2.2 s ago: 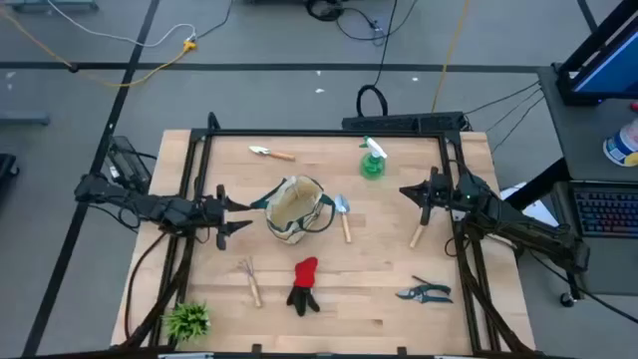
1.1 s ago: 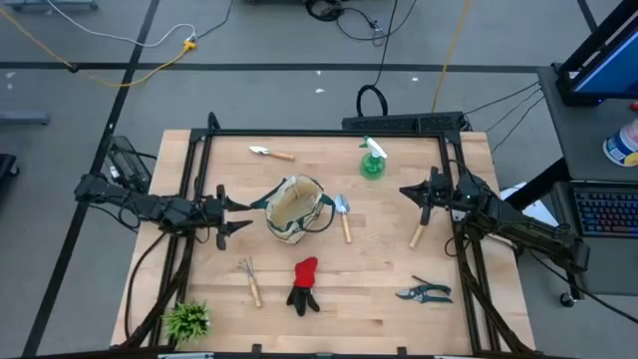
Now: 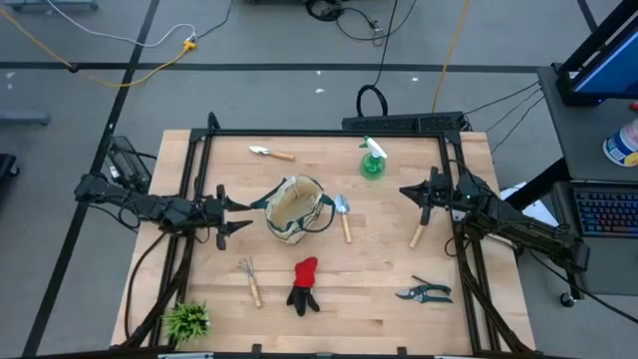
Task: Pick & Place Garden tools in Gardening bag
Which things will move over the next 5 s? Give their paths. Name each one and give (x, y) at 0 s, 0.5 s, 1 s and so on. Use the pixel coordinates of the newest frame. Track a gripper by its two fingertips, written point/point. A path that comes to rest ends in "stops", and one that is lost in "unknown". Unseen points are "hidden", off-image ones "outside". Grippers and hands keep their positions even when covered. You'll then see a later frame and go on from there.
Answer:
robot's left gripper: (252, 209)/(252, 222) (252, 210)/(252, 222) (252, 209)/(252, 222) (250, 202)/(252, 215) (250, 201)/(252, 212) (251, 216)/(249, 229) (255, 237)/(249, 251) (283, 264)/(280, 279) (304, 276)/(303, 286) (304, 265)/(307, 271) (301, 261)/(311, 268)

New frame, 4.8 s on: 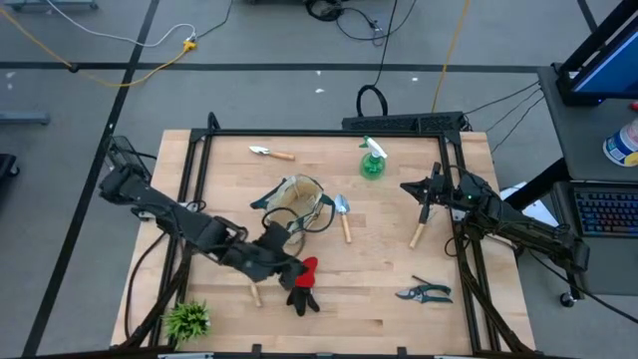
robot's left gripper: (300, 261)/(309, 268) (299, 269)/(311, 273) (301, 268)/(313, 273) (296, 266)/(318, 276) (295, 262)/(316, 272) (292, 264)/(315, 274) (294, 265)/(317, 276) (292, 269)/(316, 279) (291, 277)/(313, 288) (295, 283)/(305, 288) (290, 296)/(293, 298)

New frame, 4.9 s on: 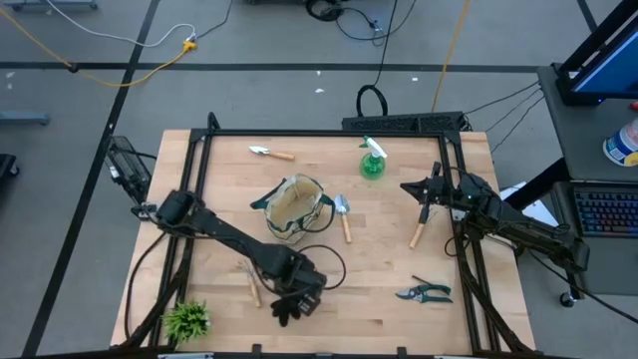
red and black gardening glove: (294, 294) (306, 269) (306, 196) (289, 189) (297, 193) (298, 195) (297, 191) (300, 201) (300, 203) (297, 205) (295, 208)
robot's left gripper: (292, 296)/(294, 298) (310, 268)/(312, 270) (310, 192)/(313, 193) (289, 187)/(292, 189) (295, 189)/(298, 191) (294, 190)/(297, 193) (293, 185)/(295, 188) (297, 196)/(299, 199) (295, 199)/(300, 205) (287, 195)/(296, 206) (281, 191)/(293, 208)

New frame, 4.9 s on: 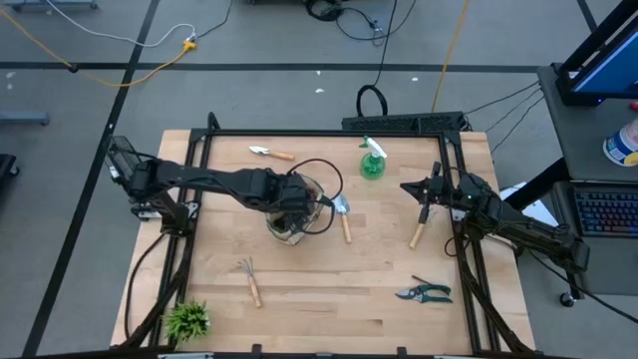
robot's left gripper: (282, 191)/(295, 207) (274, 183)/(287, 201) (259, 168)/(271, 187) (250, 183)/(258, 201) (241, 188)/(248, 204) (226, 176)/(231, 192) (225, 178)/(230, 194) (226, 180)/(230, 197) (227, 180)/(231, 198) (230, 183)/(233, 201) (232, 196)/(227, 217)
robot's right gripper: (400, 186)/(400, 186) (401, 182)/(401, 182) (405, 176)/(405, 176) (409, 172)/(409, 172) (410, 166)/(410, 166) (399, 162)/(399, 162) (376, 153)/(376, 153) (372, 149)/(372, 149) (368, 150)/(370, 146) (363, 147)/(369, 139) (365, 150)/(372, 143)

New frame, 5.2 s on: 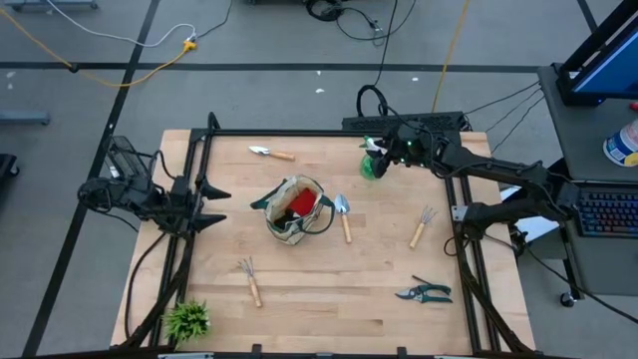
green spray bottle: (373, 160) (373, 160) (373, 160) (372, 160) (371, 159) (369, 158) (356, 156) (333, 161) (309, 182) (300, 190) (301, 190)
robot's right gripper: (366, 151)/(373, 143) (370, 148)/(377, 140) (364, 154)/(371, 146) (364, 153)/(370, 146) (366, 150)/(368, 148) (366, 149)/(368, 147) (361, 149)/(363, 147) (349, 152)/(350, 149) (317, 176)/(317, 172) (310, 184)/(310, 180) (312, 181)/(312, 177)

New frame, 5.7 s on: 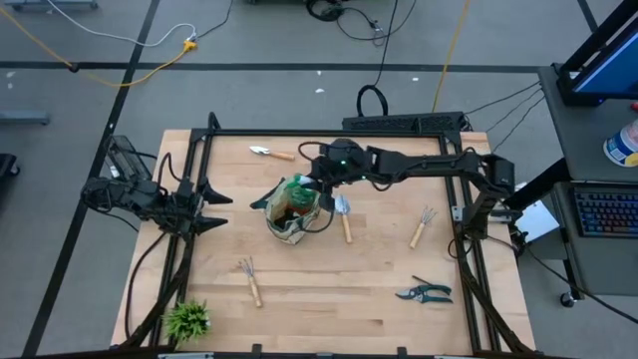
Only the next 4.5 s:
robot's right gripper: (301, 185)/(302, 182) (302, 185)/(302, 181) (302, 186)/(304, 176) (299, 183)/(302, 168) (298, 179)/(302, 163) (297, 175)/(301, 159) (295, 171)/(299, 156) (295, 169)/(299, 155) (313, 170)/(317, 156) (337, 195)/(343, 184)

